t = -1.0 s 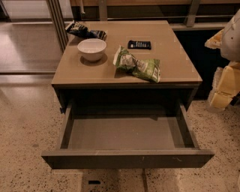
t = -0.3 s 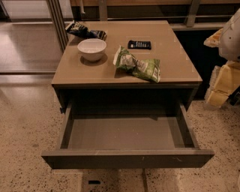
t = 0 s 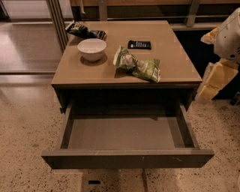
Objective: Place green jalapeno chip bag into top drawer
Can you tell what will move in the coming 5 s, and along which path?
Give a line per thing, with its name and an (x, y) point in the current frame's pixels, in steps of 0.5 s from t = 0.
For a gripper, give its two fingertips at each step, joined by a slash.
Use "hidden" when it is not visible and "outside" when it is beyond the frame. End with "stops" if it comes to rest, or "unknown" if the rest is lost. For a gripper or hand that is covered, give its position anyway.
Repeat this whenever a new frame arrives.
green jalapeno chip bag: (137, 66) (137, 66) (137, 66) (137, 66) (137, 66) (137, 66) (137, 66) (136, 66) (136, 67) (140, 74) (144, 81)
robot gripper with yellow fingers: (200, 101)/(201, 40) (180, 88)/(190, 34) (162, 76)/(178, 30) (151, 73)/(169, 33) (140, 74)/(158, 39) (135, 77)/(150, 47) (130, 80)/(142, 54) (131, 74)/(137, 61) (132, 68)/(135, 63) (136, 74)/(137, 70) (138, 82)/(139, 77)

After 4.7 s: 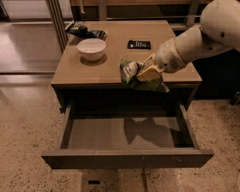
green jalapeno chip bag: (142, 77) (144, 83) (148, 95) (150, 111) (148, 123) (148, 123) (148, 121) (147, 119) (144, 118) (143, 119) (143, 120)
robot gripper with yellow fingers: (137, 77)/(139, 73) (138, 84)/(140, 79) (142, 96)/(143, 91) (144, 112)/(145, 107) (143, 125)/(144, 120) (144, 125)/(144, 121) (144, 124)/(144, 119) (143, 121)/(143, 116) (141, 120)/(141, 115) stops

